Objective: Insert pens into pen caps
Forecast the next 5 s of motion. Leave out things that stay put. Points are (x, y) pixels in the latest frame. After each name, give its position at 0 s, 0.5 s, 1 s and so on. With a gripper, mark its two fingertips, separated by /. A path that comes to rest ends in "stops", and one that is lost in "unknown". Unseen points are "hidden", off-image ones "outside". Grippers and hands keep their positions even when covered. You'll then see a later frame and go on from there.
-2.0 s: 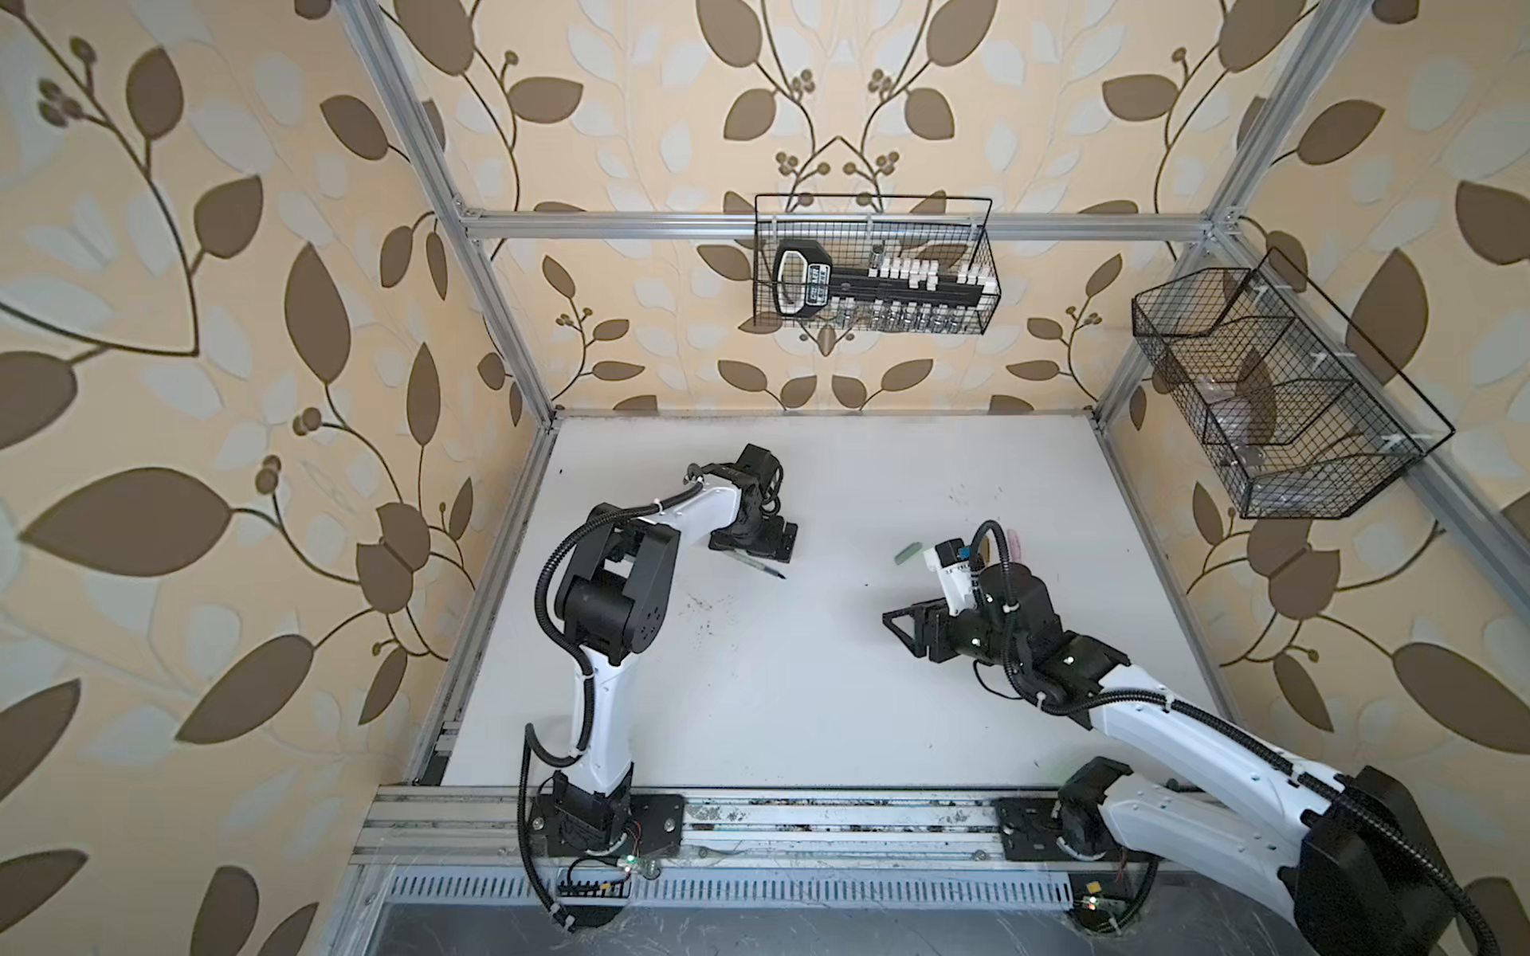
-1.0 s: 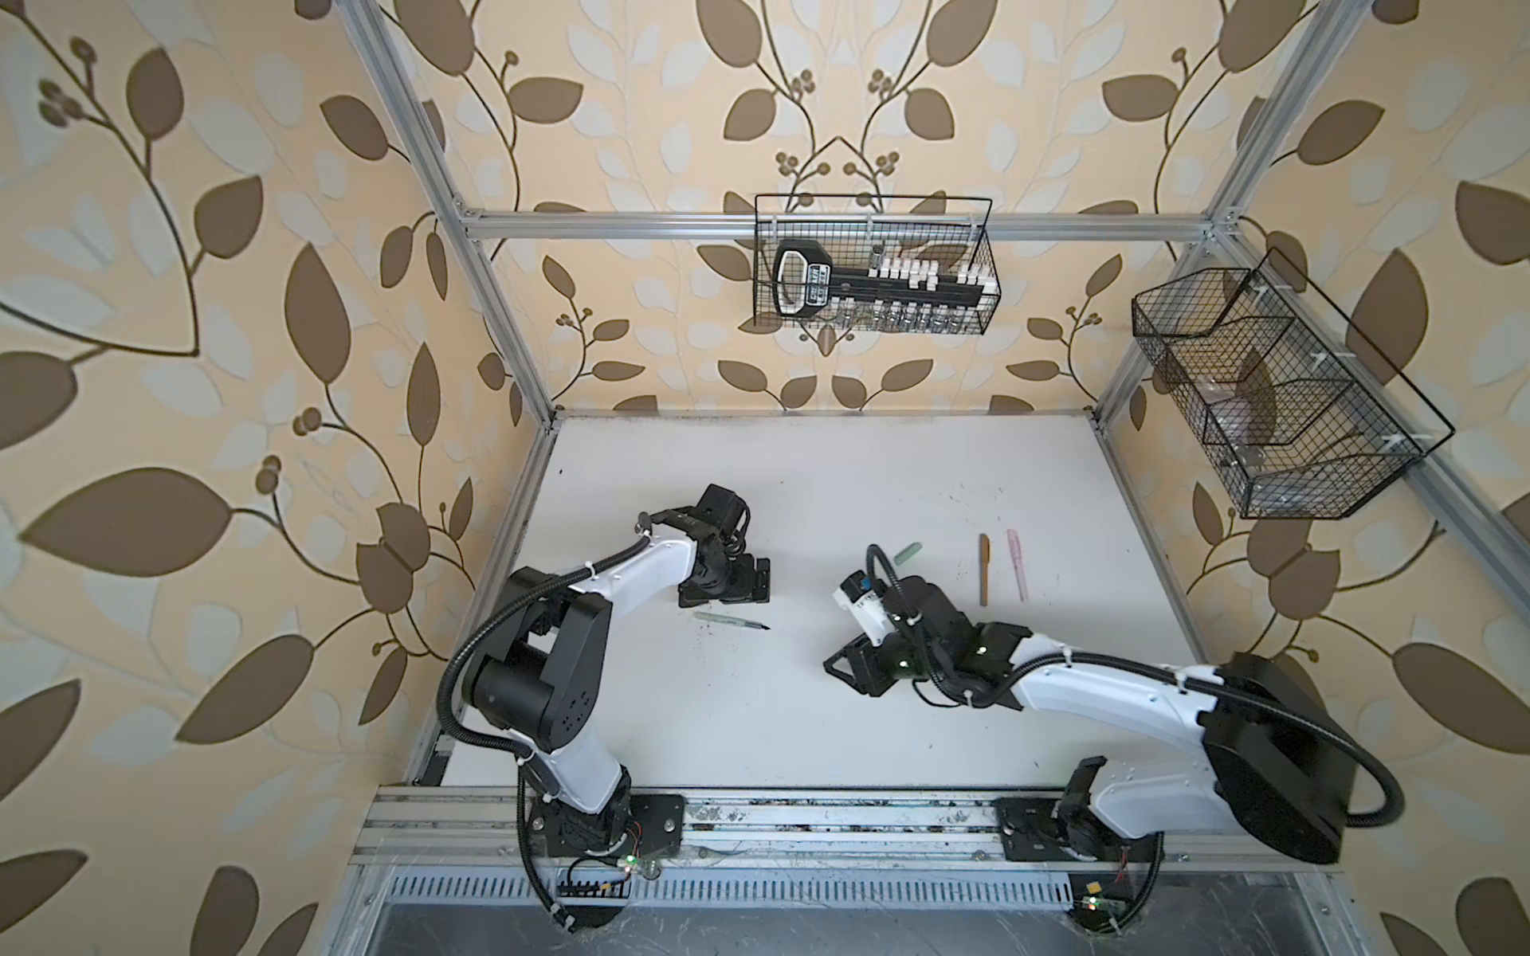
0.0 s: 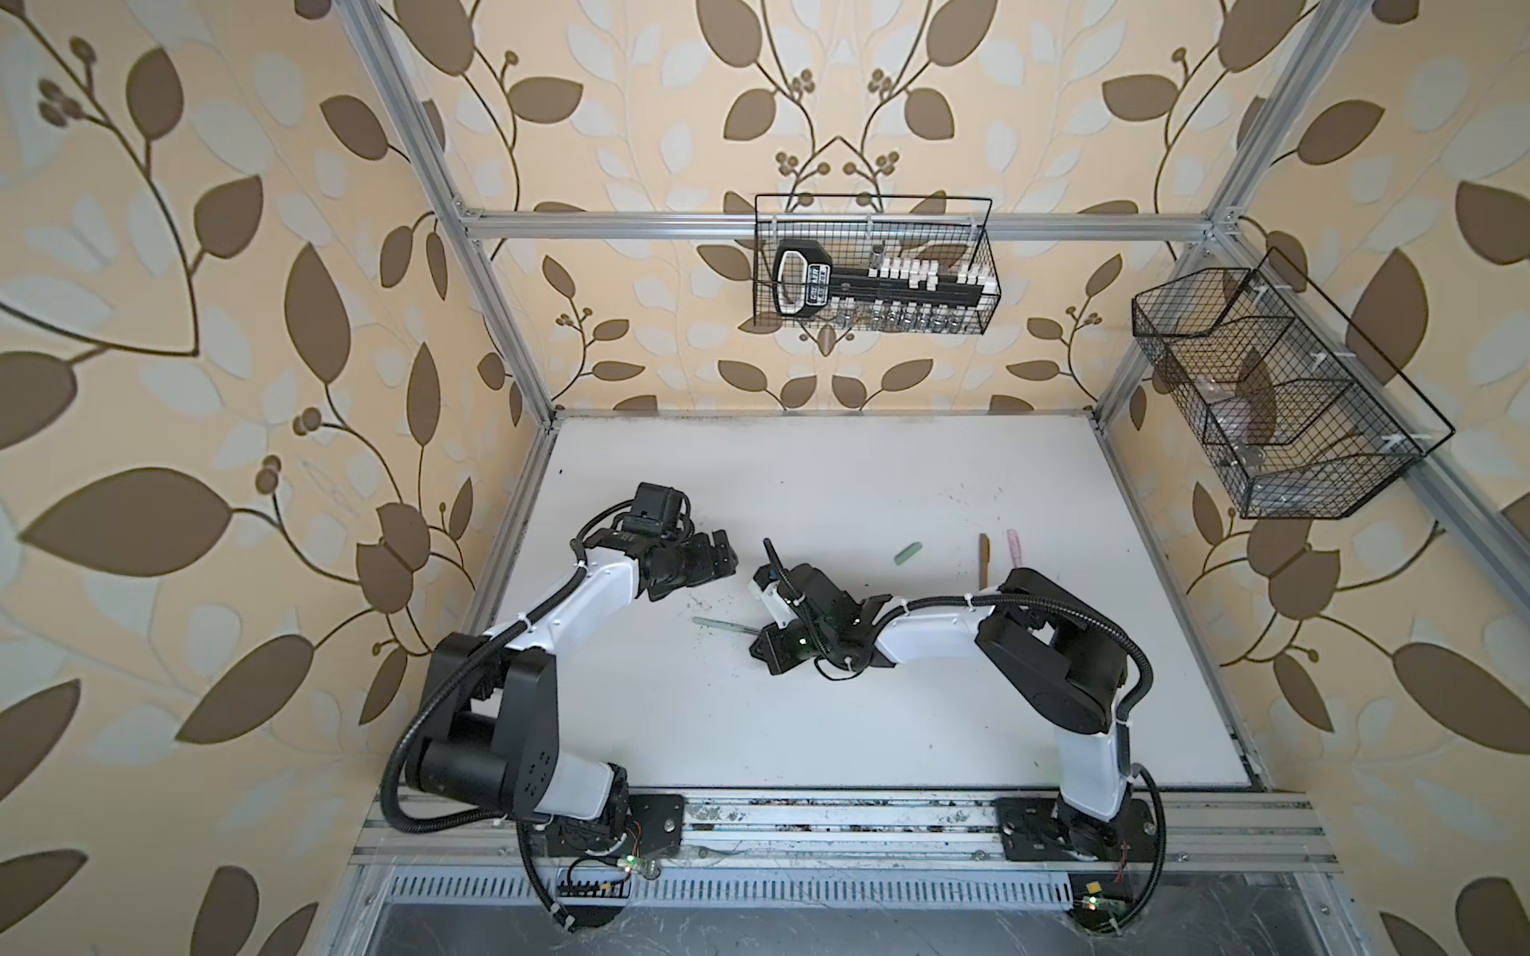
robot's left gripper: (684, 579)/(736, 562) (708, 598)/(756, 581) (714, 620)/(762, 604) (698, 639)/(748, 621) (690, 635)/(744, 621) (689, 634)/(743, 622) (701, 637)/(754, 626) (708, 628)/(758, 618) (708, 649)/(753, 640) (709, 632)/(754, 633) (705, 650)/(748, 656)
robot's right gripper: (752, 650)/(756, 649) (762, 634)/(764, 634) (773, 618)/(775, 617) (761, 606)/(764, 605) (767, 625)/(771, 624) (760, 637)/(764, 636) (761, 622)/(764, 621) (758, 619)/(762, 618) (763, 606)/(767, 605) (812, 590)/(817, 590) (843, 603)/(849, 602)

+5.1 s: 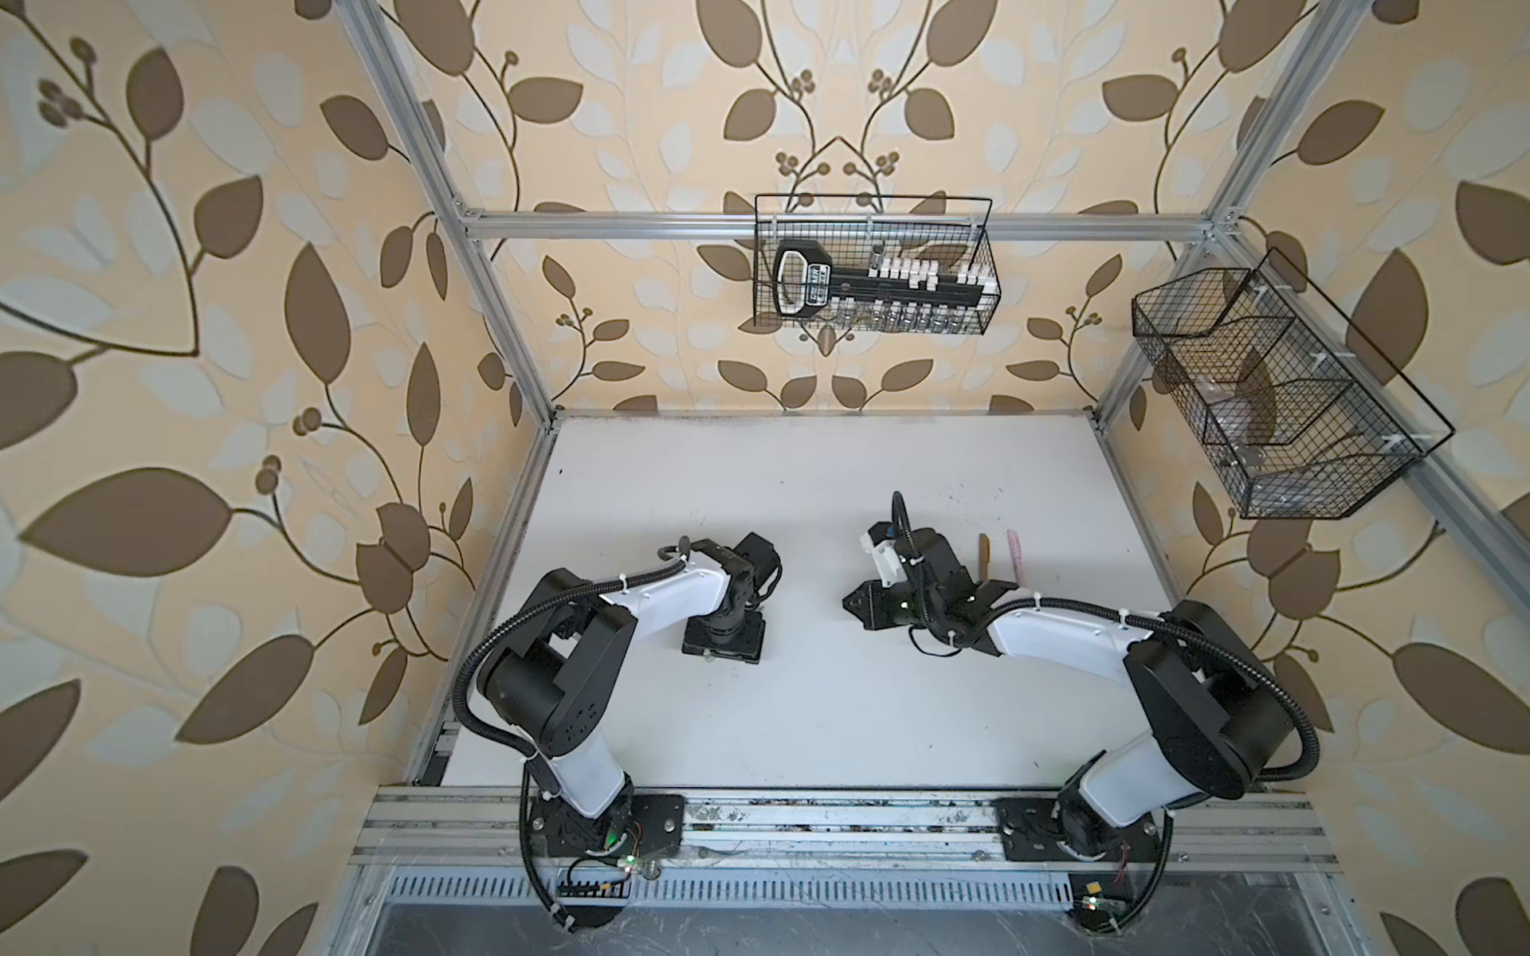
robot's left gripper: (706, 653)/(748, 660) (721, 657)/(750, 661) (733, 663)/(744, 665) (733, 661)/(738, 662) (786, 650)/(789, 652) (807, 654)/(811, 656) (803, 647)/(807, 650) (799, 644)/(802, 646) stops
robot's right gripper: (844, 603)/(850, 602) (857, 590)/(863, 590) (863, 595)/(876, 595) (898, 576)/(920, 578) (917, 569)/(940, 573) (907, 560)/(930, 563) (875, 539)/(899, 540) (854, 549)/(876, 548) (885, 584)/(905, 582) (890, 557)/(909, 552) (899, 568)/(913, 562)

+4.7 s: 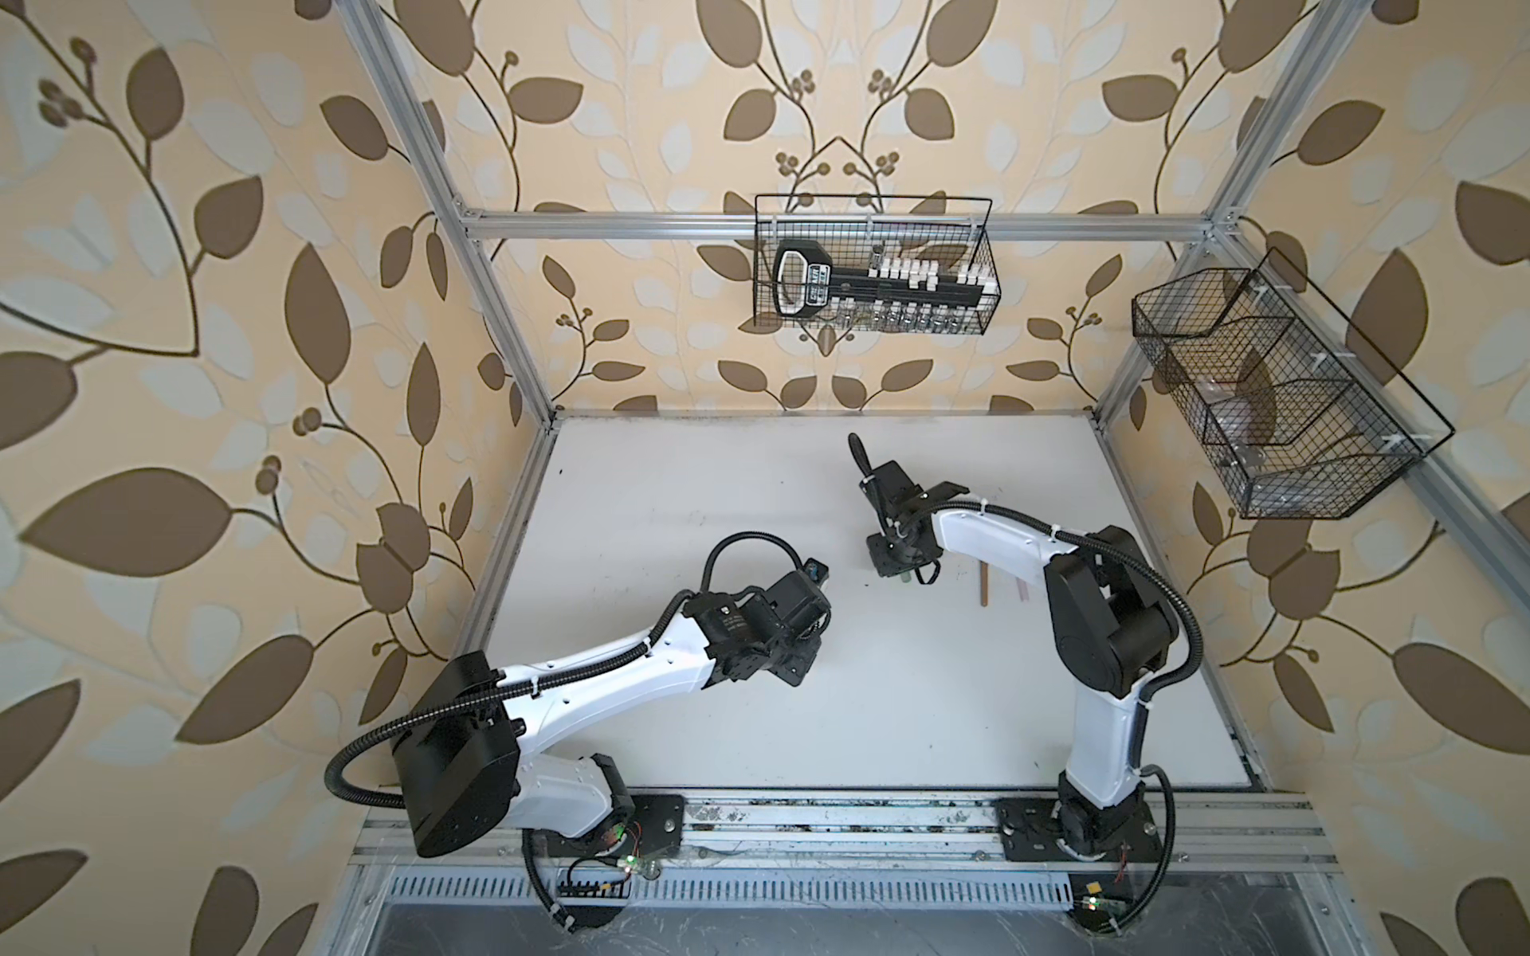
green pen cap: (904, 569) (904, 569) (904, 569) (904, 569) (908, 569) (910, 572) (903, 557) (889, 531) (883, 520) (876, 510) (864, 505)
robot's left gripper: (793, 643)/(797, 645) (791, 643)/(795, 645) (789, 644)/(793, 646) (789, 644)/(793, 646) (789, 644)/(793, 646) (790, 643)/(794, 645) (799, 629)/(802, 631) (810, 601)/(813, 603) (820, 602)/(823, 605) stops
robot's right gripper: (888, 562)/(904, 557) (897, 566)/(911, 561) (894, 564)/(905, 559) (896, 564)/(908, 559) (900, 560)/(907, 557) (901, 566)/(906, 564) (902, 544)/(906, 544) (888, 522)/(890, 521) (876, 505)/(877, 504) (875, 497)/(876, 495) (870, 494)/(870, 492)

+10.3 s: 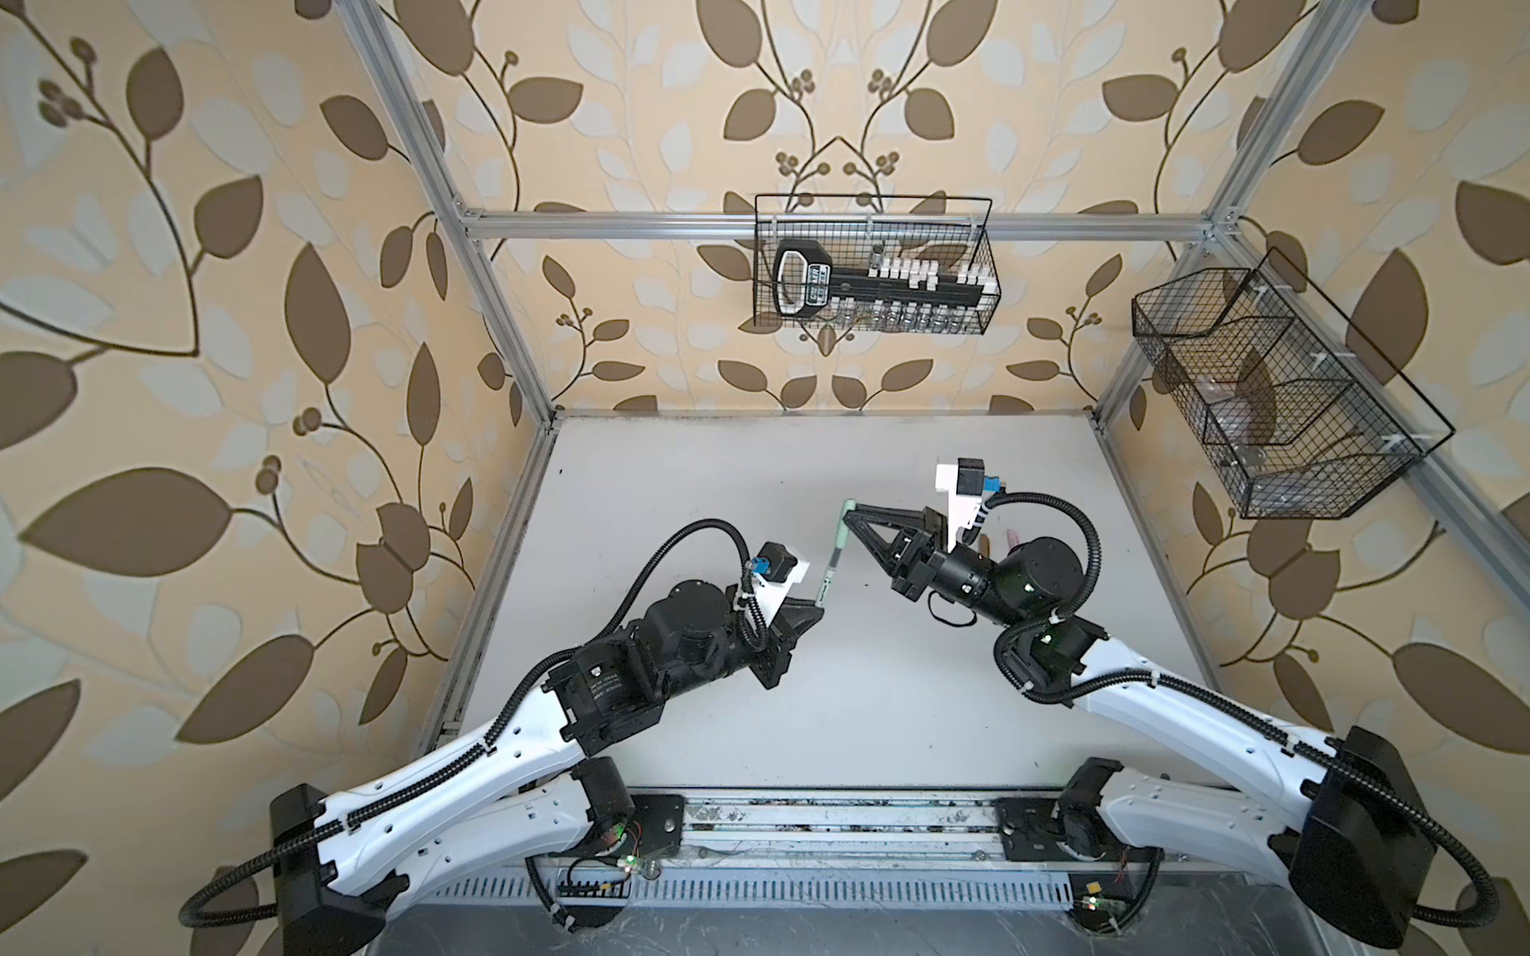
robot's left gripper: (816, 609)/(819, 611) (815, 605)/(817, 608) (814, 594)/(816, 597) (818, 586)/(820, 588) (818, 586)/(820, 589) (820, 587)/(822, 590) (805, 564)/(834, 590) (823, 578)/(838, 593) stops
robot's right gripper: (848, 514)/(849, 512) (844, 519)/(844, 517) (842, 527)/(845, 522) (845, 544)/(855, 523) (826, 549)/(832, 527) stops

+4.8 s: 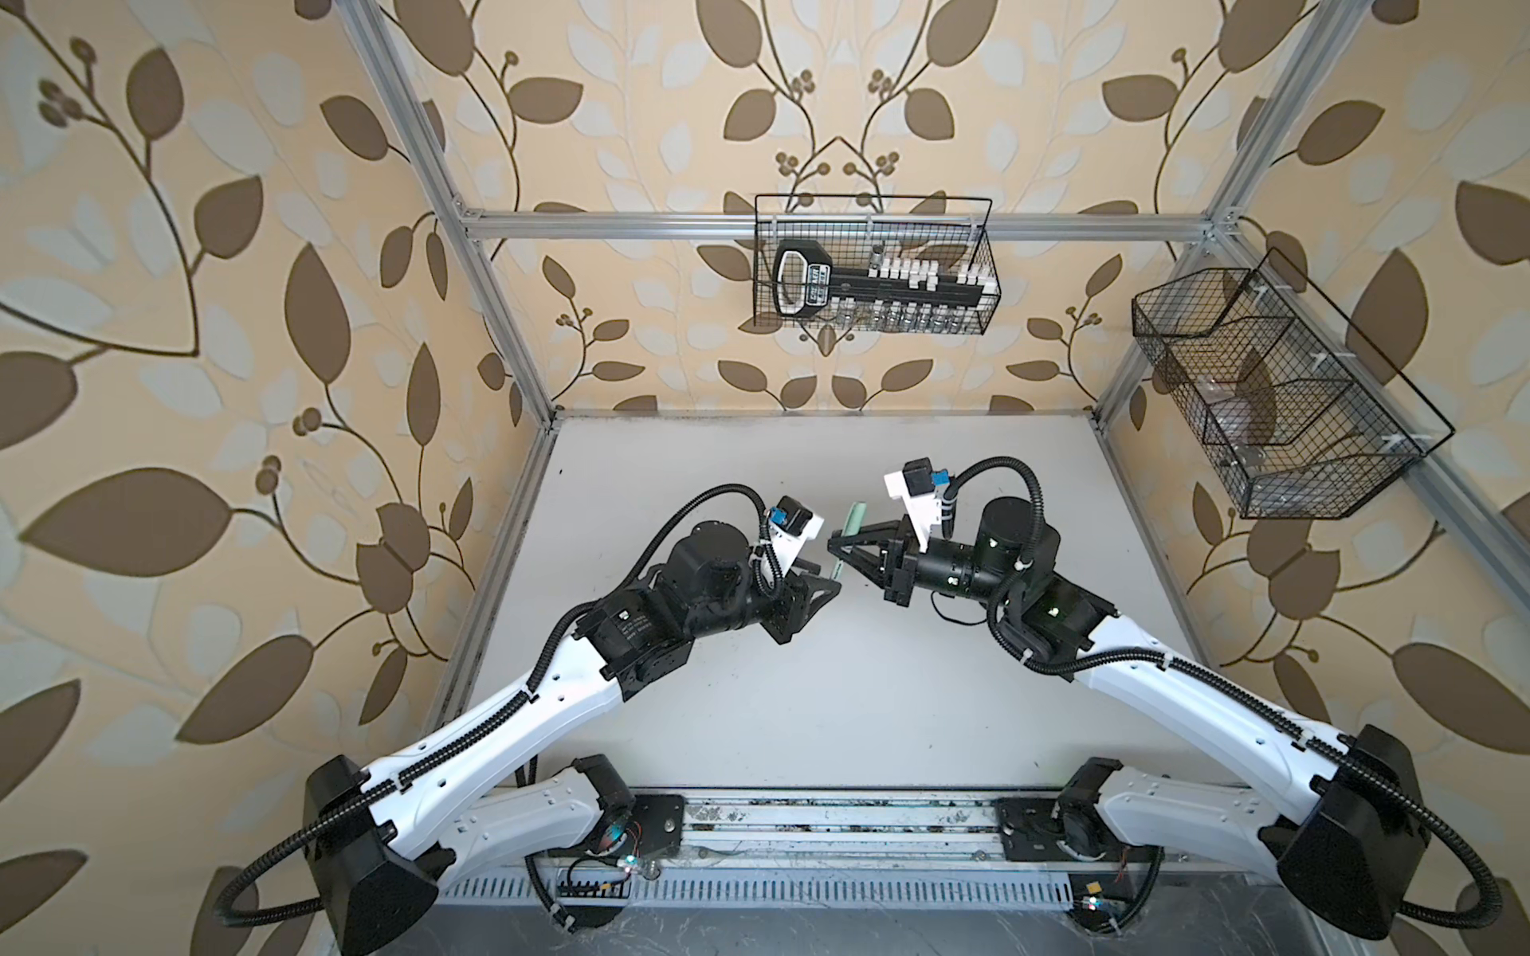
robot's right gripper: (830, 543)/(832, 540) (830, 540)/(832, 537) (828, 539)/(830, 536) (829, 553)/(840, 535) (856, 508)/(868, 492) (835, 502)/(846, 487) (833, 500)/(835, 498) (834, 492)/(837, 490) (843, 499)/(846, 498) (843, 498)/(846, 497) (830, 502)/(833, 501)

